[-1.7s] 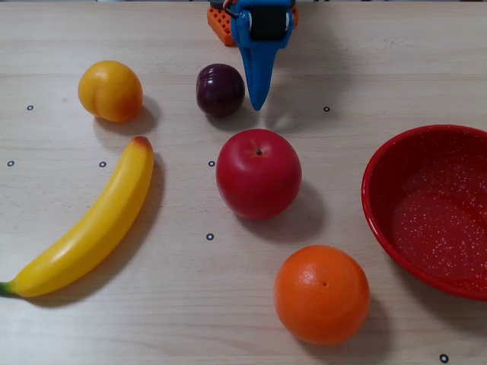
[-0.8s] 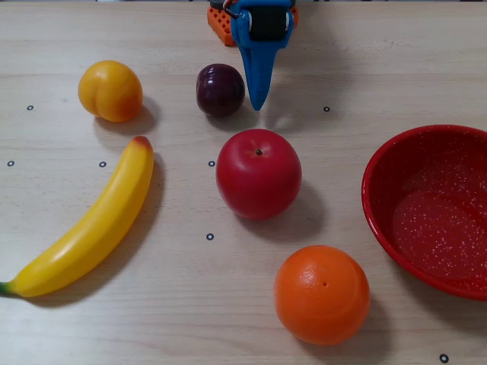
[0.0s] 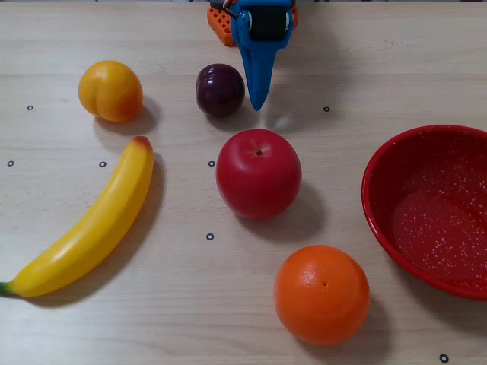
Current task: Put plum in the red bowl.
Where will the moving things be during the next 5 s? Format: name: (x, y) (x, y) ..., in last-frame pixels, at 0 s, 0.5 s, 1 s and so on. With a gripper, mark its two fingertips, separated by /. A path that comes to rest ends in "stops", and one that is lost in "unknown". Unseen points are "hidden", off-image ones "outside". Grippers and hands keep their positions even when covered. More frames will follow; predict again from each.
blue robot gripper: (256, 105)/(257, 109) (256, 105)/(257, 109) (256, 106)/(257, 109) (256, 97)/(259, 99) (244, 77)/(246, 79) (231, 57)/(234, 59) (218, 36)/(224, 47) (205, 33)/(230, 70) (205, 34)/(228, 77) (212, 38)/(234, 88) (213, 48)/(232, 103)

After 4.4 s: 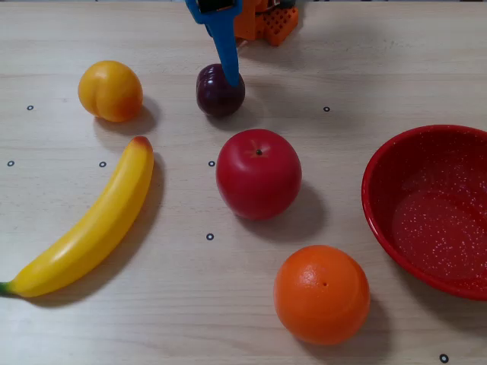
dark purple plum: (221, 90) (221, 90) (221, 90) (228, 84) (229, 82) (228, 83) (228, 83) (228, 83) (228, 83) (229, 79) (229, 78)
blue robot gripper: (212, 36)/(234, 85) (212, 47)/(232, 101) (214, 53)/(232, 109) (216, 57)/(232, 114) (217, 58)/(233, 116) (217, 59)/(235, 115) (215, 59)/(237, 114) (211, 64)/(250, 110) (211, 65)/(250, 109) (211, 65)/(247, 105) (212, 65)/(247, 104)

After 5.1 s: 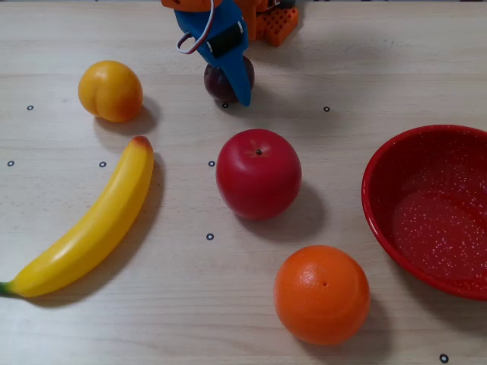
dark purple plum: (229, 78) (228, 77) (215, 64) (247, 50) (279, 36) (361, 85) (443, 135) (471, 168) (461, 190) (457, 215) (463, 246)
blue robot gripper: (212, 65)/(247, 104) (209, 65)/(244, 103) (197, 49)/(233, 92) (223, 40)/(274, 76) (249, 30)/(314, 59) (329, 86)/(386, 100) (410, 142)/(458, 140) (436, 175)/(485, 167) (426, 192)/(485, 185) (425, 201)/(485, 193) (437, 196)/(485, 184)

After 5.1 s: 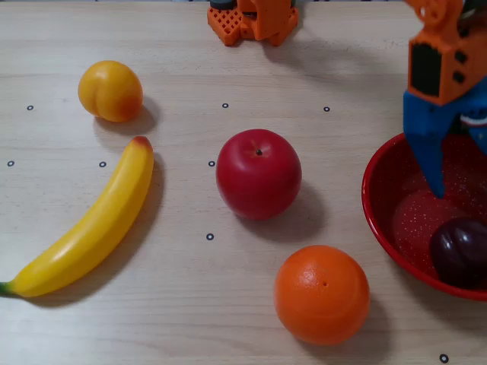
dark purple plum: (464, 252) (479, 254) (485, 227) (485, 240) (485, 238) (485, 242) (470, 253) stops
blue robot gripper: (440, 195)/(485, 182) (420, 182)/(439, 186) (373, 148)/(381, 147) (311, 91)/(317, 91) (270, 41)/(273, 42) (252, 44)/(254, 45) (252, 66)/(254, 68) (256, 102)/(259, 104) (258, 109)/(259, 112) stops

